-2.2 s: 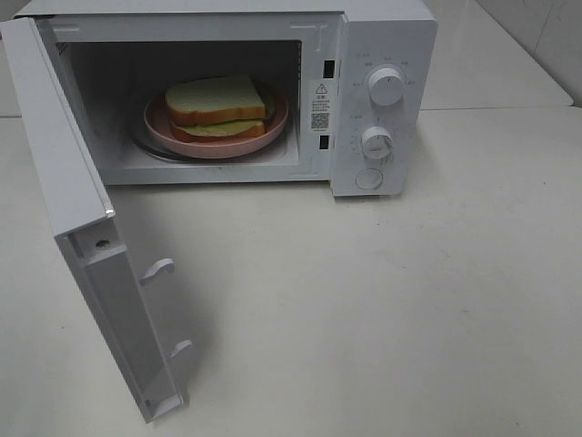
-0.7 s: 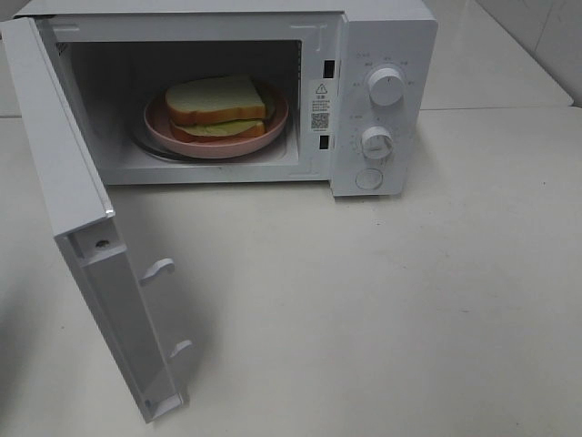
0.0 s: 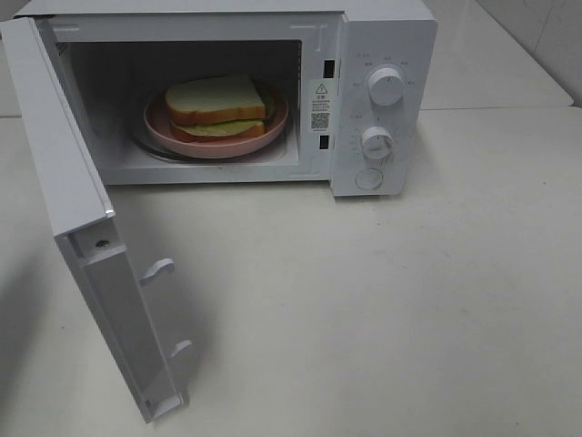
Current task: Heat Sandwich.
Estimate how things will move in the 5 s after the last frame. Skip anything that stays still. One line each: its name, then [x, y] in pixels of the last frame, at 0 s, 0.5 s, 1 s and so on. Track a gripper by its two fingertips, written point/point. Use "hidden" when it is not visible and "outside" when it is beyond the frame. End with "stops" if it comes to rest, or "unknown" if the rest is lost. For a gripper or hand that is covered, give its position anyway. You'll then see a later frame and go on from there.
white microwave door: [87, 214] [87, 214] [160, 168] [183, 137] [185, 118] [185, 111] stops
left gripper: outside [23, 130]/[28, 139] [88, 155]/[93, 164] [141, 119]/[147, 128] [210, 90]/[217, 98] [263, 82]/[270, 88] [285, 82]/[292, 88] [284, 118]/[291, 124] [276, 178]/[284, 184] [269, 238]/[276, 245] [211, 285]/[219, 291]

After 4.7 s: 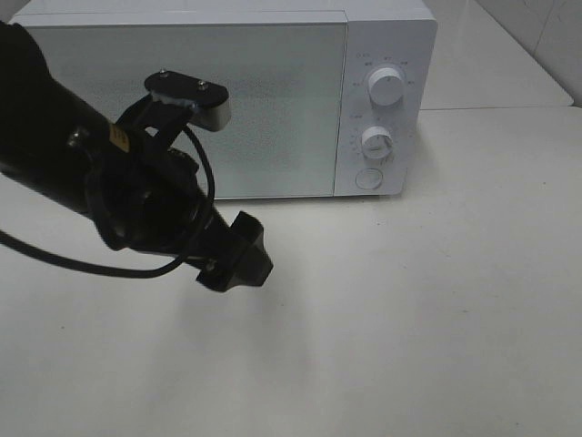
left gripper: [261, 265]/[269, 273] [163, 281]/[171, 287] [38, 239]/[44, 246] outside outside outside outside outside outside outside outside

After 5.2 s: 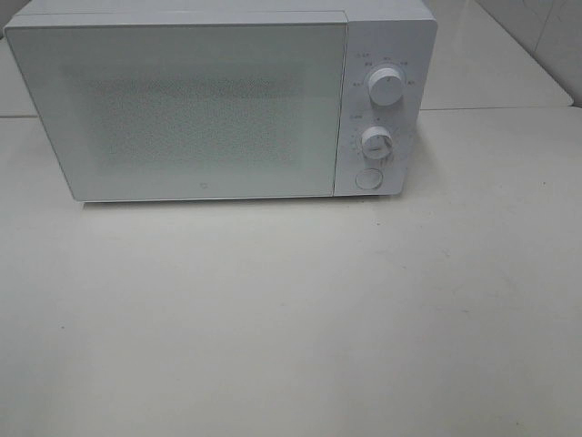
right gripper: outside outside outside outside [533, 114]/[536, 99] [488, 105]/[502, 93] [449, 136]/[485, 129] [411, 167]/[469, 166] [387, 165]/[450, 165] [367, 154]/[430, 154] [347, 144]/[410, 144]

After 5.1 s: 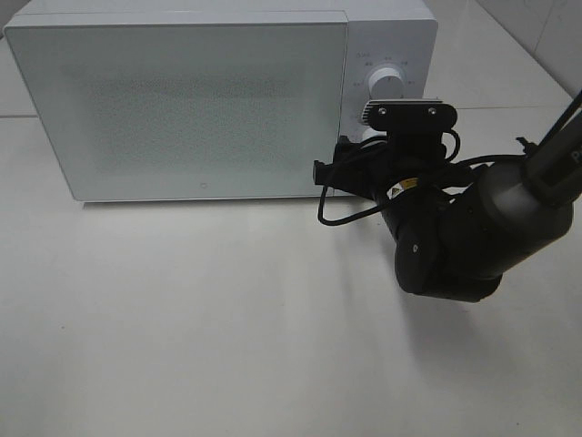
right gripper: [343, 142]/[406, 142] [355, 140]/[397, 141] [362, 139]/[392, 141] [362, 137]/[392, 143] [367, 132]/[388, 149] [373, 129]/[382, 153] [379, 128]/[376, 155] [384, 128]/[373, 156] [385, 128]/[372, 156] [383, 126]/[370, 158] [376, 117]/[362, 171]

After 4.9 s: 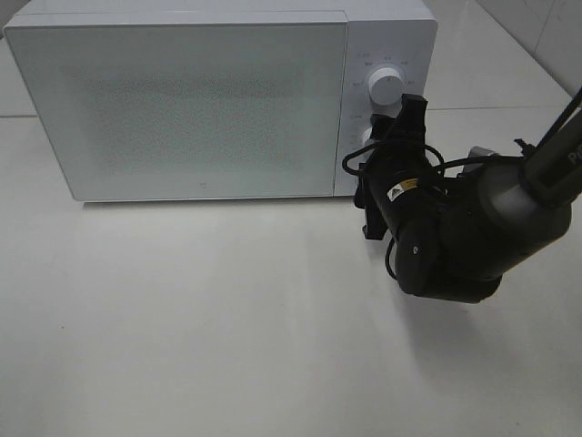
right gripper: [377, 118]/[363, 169] [371, 123]/[363, 184] [354, 147]/[364, 207] [332, 196]/[358, 225] [349, 274]/[368, 260] [395, 351]/[405, 329] outside outside outside outside outside

